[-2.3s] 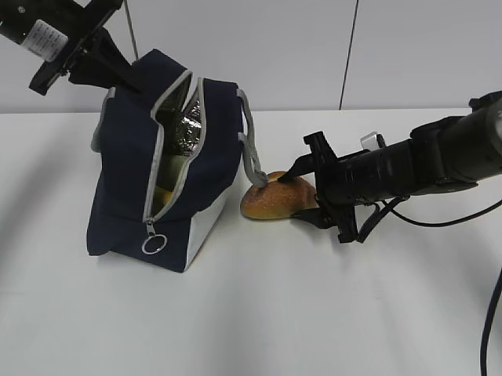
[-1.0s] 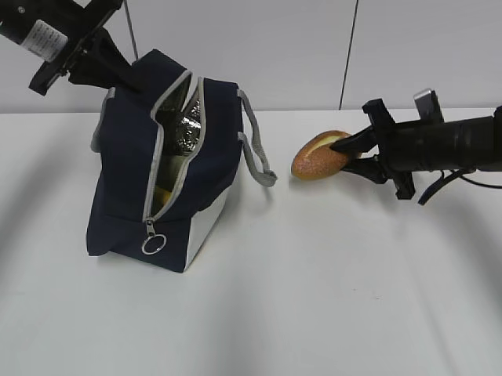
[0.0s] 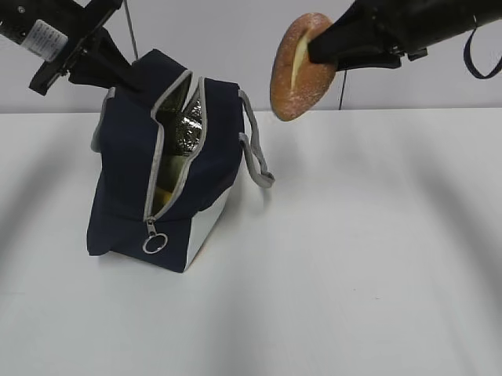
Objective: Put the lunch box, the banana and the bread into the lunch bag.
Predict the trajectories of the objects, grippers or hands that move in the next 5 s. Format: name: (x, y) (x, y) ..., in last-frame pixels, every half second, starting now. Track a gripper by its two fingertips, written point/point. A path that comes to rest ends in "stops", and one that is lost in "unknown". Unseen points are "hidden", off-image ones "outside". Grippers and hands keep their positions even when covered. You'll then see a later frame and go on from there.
brown bread roll: (304, 67) (237, 80) (193, 104) (180, 137) (184, 141) (184, 141) (185, 140) (185, 141) (217, 129) (241, 127) (249, 131)
navy zippered lunch bag: (166, 163) (166, 163) (167, 163) (168, 163) (168, 163) (168, 163) (168, 162) (173, 154) (216, 132) (241, 133) (249, 149)
robot's left gripper: (141, 89)/(141, 89) (142, 88)/(142, 88) (142, 88)/(142, 88) (142, 88)/(142, 88) (142, 88)/(142, 88) (142, 88)/(142, 88) (142, 88)/(142, 88) (144, 86)/(144, 86) (180, 64)/(180, 64) (210, 67)/(210, 67) (217, 92)/(217, 92)
robot's right gripper: (315, 62)/(327, 68) (237, 75)/(253, 76) (202, 96)/(230, 95) (197, 85)/(233, 82) (237, 94)/(273, 96) (240, 113)/(272, 119) (233, 123)/(250, 128) (236, 110)/(237, 110) (258, 69)/(258, 69) (278, 70)/(278, 70) (285, 92)/(286, 92)

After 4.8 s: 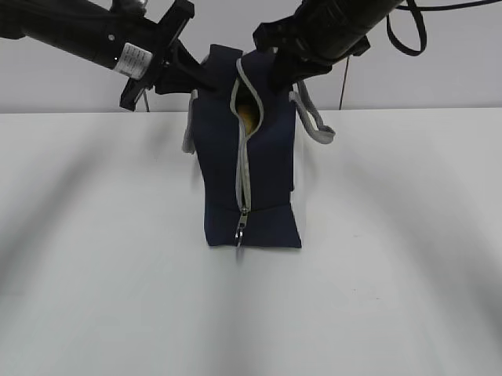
robot's left gripper: (216, 87)/(216, 87) (215, 95)/(219, 89) (203, 93)/(221, 70) (136, 72)/(161, 55) (70, 4)/outside (46, 76)/(76, 65) (46, 144)/(74, 136) (45, 144)/(72, 137) (46, 141)/(73, 135) (47, 137)/(74, 131) (47, 137)/(74, 130)
robot's right gripper: (279, 83)/(279, 83) (286, 96)/(296, 94) (288, 73)/(321, 64) (251, 40)/(287, 19) (290, 49)/(329, 19) (333, 112)/(373, 80) (306, 174)/(345, 142) (322, 208)/(361, 177) (304, 267)/(337, 238) (260, 276)/(290, 246) (238, 260)/(265, 236)

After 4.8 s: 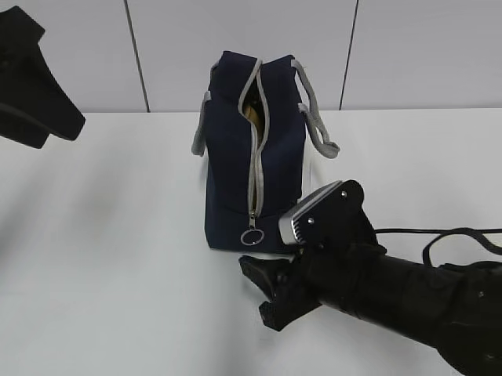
robot's right gripper: (247, 267)/(275, 241) (236, 258)/(263, 236) (231, 253)/(258, 231) (230, 255)/(257, 234) (236, 238)/(252, 227) (242, 239)/(253, 232) (248, 236)/(249, 236) (249, 239)/(249, 239) (259, 236)/(259, 236) (249, 232)/(249, 232) (258, 237)/(258, 237)

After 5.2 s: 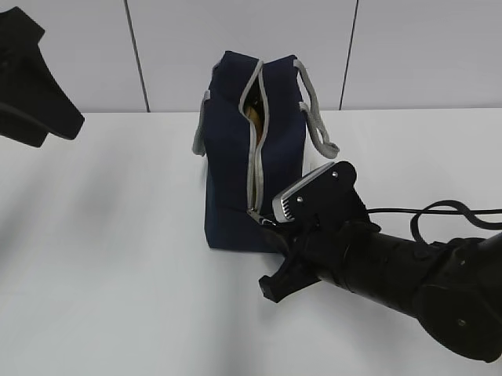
brown bread roll: (253, 132) (254, 132) (254, 131) (252, 130) (258, 132) (264, 137) (259, 141) (256, 140) (255, 139) hidden hidden
navy zippered lunch bag: (254, 154) (255, 154) (254, 152) (252, 150) (257, 151) (260, 157) (255, 165) (252, 166) (251, 163) (248, 159) (250, 155)
robot's left gripper: (46, 136)/(73, 129) (46, 136)/(73, 129) (47, 135)/(74, 129) (49, 130)/(76, 123) (52, 123)/(79, 116) (56, 142)/(84, 136) (69, 132)/(96, 124) (92, 140)/(117, 131) (110, 148)/(133, 140) (112, 144)/(135, 137) (114, 138)/(137, 132)
robot's right gripper: (266, 232)/(266, 232) (257, 217)/(257, 217) (249, 198)/(249, 198) (220, 190)/(220, 190) (217, 180)/(217, 180) (230, 201)/(230, 201) (236, 195)/(236, 195) (232, 168)/(232, 168) (231, 143)/(231, 143) (227, 105)/(227, 105) (231, 98)/(231, 98)

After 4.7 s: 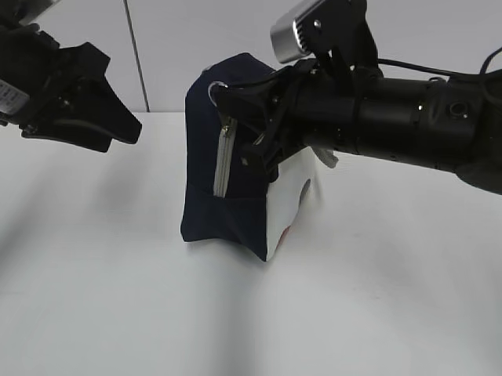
navy zippered lunch bag: (248, 156) (251, 154) (254, 152) (256, 151) (256, 151) (256, 140) (261, 149) (260, 148) (261, 151) stops
robot's left gripper: (113, 142)/(136, 135) (118, 135)/(140, 128) (131, 128)/(151, 122) (139, 120)/(157, 120) (173, 112)/(184, 118) (181, 121)/(191, 126) (182, 116)/(193, 121) (183, 116)/(193, 120) (193, 111)/(204, 113) (218, 122)/(229, 123) (222, 113)/(233, 113)
robot's right gripper: (227, 96)/(227, 96) (235, 88)/(235, 88) (249, 71)/(249, 71) (255, 67)/(255, 67) (256, 67)/(256, 67) (254, 47)/(254, 47) (269, 59)/(269, 59) (259, 54)/(259, 54) (265, 65)/(265, 65) stops

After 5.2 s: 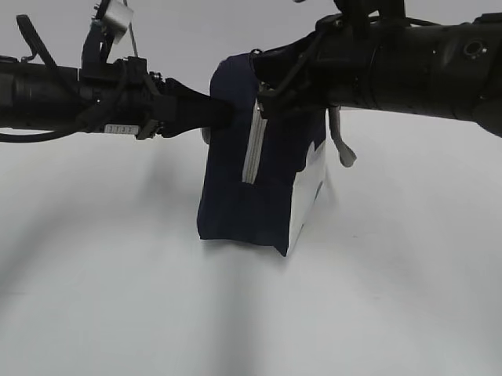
navy zippered lunch bag: (263, 152) (263, 152) (263, 152) (263, 154) (262, 158) (260, 163) stops
robot's left gripper: (224, 113)/(232, 114) (228, 114)/(228, 114) (228, 120)/(228, 120) (230, 124)/(230, 124) (229, 137)/(229, 137) (228, 147)/(228, 147) (227, 149)/(227, 149) stops
robot's right gripper: (266, 65)/(266, 65) (265, 65)/(265, 65) (266, 48)/(266, 48) (273, 40)/(273, 40) (271, 31)/(271, 31) (265, 42)/(265, 42) (252, 65)/(252, 65) (271, 49)/(271, 49) (265, 35)/(265, 35) (259, 28)/(259, 28) (259, 22)/(259, 22)

